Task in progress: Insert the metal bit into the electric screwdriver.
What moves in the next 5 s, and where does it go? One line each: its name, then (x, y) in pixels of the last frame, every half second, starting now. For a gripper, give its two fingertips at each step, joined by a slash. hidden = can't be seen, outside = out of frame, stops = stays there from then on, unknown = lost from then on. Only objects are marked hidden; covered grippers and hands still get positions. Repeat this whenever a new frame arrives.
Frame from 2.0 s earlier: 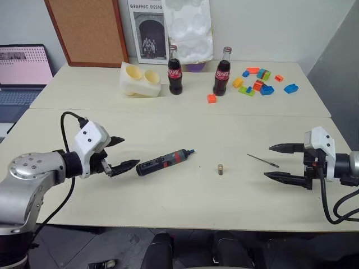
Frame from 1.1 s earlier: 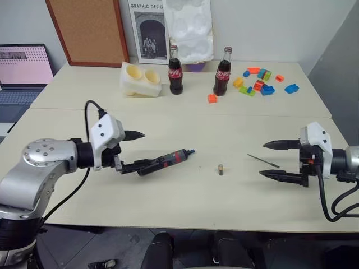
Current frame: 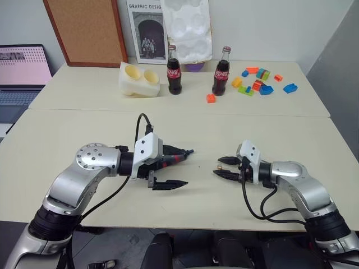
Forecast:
black electric screwdriver: (164, 162) (164, 162) (159, 164) (164, 162) (164, 162) (164, 162) (164, 162) (164, 162) (165, 159) (171, 158) (211, 117)
long metal bit: hidden hidden (260, 159) (264, 160) (264, 160) (264, 160) (264, 160) (264, 160) (264, 160) (268, 162) (268, 162)
small black and gold battery: (220, 169) (234, 155) (285, 140) (279, 133) (274, 116) (272, 105) (271, 99) (269, 96) (270, 97) (277, 100) (274, 98)
left gripper: (186, 151)/(188, 183) (190, 150)/(193, 180) (220, 147)/(223, 175) (236, 137)/(242, 164) (191, 128)/(197, 151) (174, 133)/(178, 154) (180, 139)/(183, 158) (182, 141)/(185, 160) (182, 150)/(185, 161) (188, 150)/(190, 162) (221, 95)/(232, 104)
right gripper: (218, 160)/(213, 171) (230, 151)/(228, 157) (283, 138)/(282, 142) (279, 131)/(280, 138) (263, 146)/(260, 168) (245, 156)/(239, 184) (231, 165)/(224, 192) (227, 168)/(219, 194) (227, 164)/(218, 191) (229, 169)/(222, 197) (252, 140)/(241, 164)

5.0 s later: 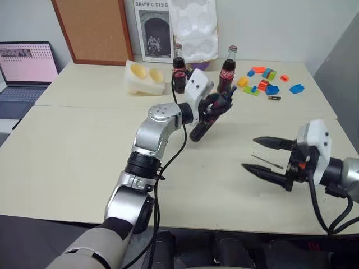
black electric screwdriver: (211, 117) (208, 133) (195, 140) (187, 145) (187, 146) (192, 141) (208, 129) (214, 134) (214, 134) (210, 137) (208, 140)
long metal bit: (268, 162) hidden (265, 161) (265, 161) (265, 161) (266, 161) (268, 161) (268, 161) (268, 160) (265, 164) (250, 136)
left gripper: (221, 95)/(232, 104) (211, 113)/(223, 118) (195, 119)/(208, 124) (185, 126)/(198, 132) (183, 127)/(197, 134) (189, 123)/(203, 130) (206, 111)/(220, 118) (214, 116)/(227, 124) (214, 115)/(227, 123) (210, 119)/(223, 127) (208, 122)/(221, 130)
right gripper: (252, 140)/(241, 164) (251, 133)/(240, 155) (245, 138)/(237, 163) (244, 143)/(238, 168) (245, 145)/(240, 171) (253, 142)/(248, 167) (269, 136)/(262, 156) (268, 145)/(263, 165) (268, 154)/(266, 160) (263, 160)/(260, 163) (248, 132)/(246, 136)

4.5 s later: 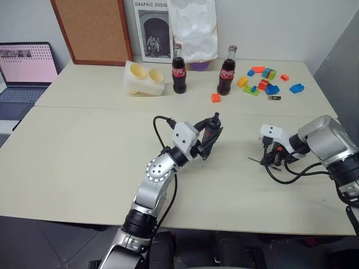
black electric screwdriver: (210, 137) (208, 140) (207, 143) stops
long metal bit: (265, 164) (250, 136) (235, 108) (225, 93) (219, 95) (215, 100) (213, 101) (212, 100) (213, 99) (214, 99) (213, 103)
left gripper: (210, 119)/(223, 127) (208, 122)/(221, 130) (205, 125)/(220, 133) (204, 125)/(219, 133) (203, 127)/(218, 135) stops
right gripper: (263, 160)/(260, 163) (248, 132)/(246, 136) (234, 105)/(232, 108) (225, 89)/(223, 92) (219, 91)/(216, 95) (215, 97)/(213, 100) (212, 99)/(211, 101) (211, 98)/(209, 101) (212, 96)/(211, 99) (213, 96)/(211, 99) (211, 100)/(210, 103)

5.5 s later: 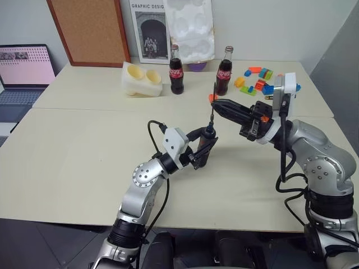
black electric screwdriver: (205, 146) (205, 146) (205, 146) (205, 147) (205, 147) (205, 148) (205, 148) (205, 145) (204, 145) (204, 145) (192, 122)
long metal bit: (214, 104) (216, 105) (216, 107) (215, 108) (216, 110) (215, 112) (216, 113) (217, 108) (216, 106) (216, 106) (222, 90)
left gripper: (204, 128)/(218, 137) (204, 128)/(218, 137) (204, 129)/(218, 138) (204, 130)/(218, 139) (203, 130)/(217, 140) (203, 131)/(217, 141) (203, 131)/(217, 141) (203, 129)/(217, 139) (203, 128)/(217, 137) (203, 128)/(217, 137) (200, 107)/(209, 119)
right gripper: (213, 101)/(211, 104) (215, 103)/(213, 106) (215, 105)/(213, 109) (214, 107)/(213, 111) (215, 109)/(214, 112) (213, 111)/(213, 115) (209, 119)/(210, 129) (208, 111)/(210, 132) (207, 94)/(206, 115) (204, 92)/(201, 113) (231, 101)/(227, 124)

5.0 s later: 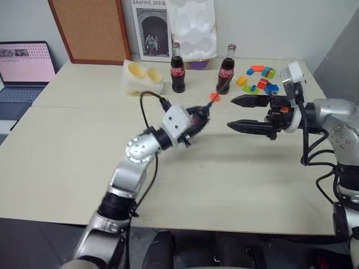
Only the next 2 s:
black electric screwdriver: (192, 122) (181, 135) (180, 137) stops
long metal bit: (222, 90) (219, 139) (217, 149) stops
left gripper: (200, 107)/(209, 119) (190, 131)/(190, 144) (190, 136)/(187, 150) (167, 137)/(169, 157) (136, 140)/(146, 160)
right gripper: (231, 101)/(227, 124) (253, 134)/(244, 163) (252, 143)/(242, 172) (257, 143)/(248, 172) (265, 140)/(256, 168)

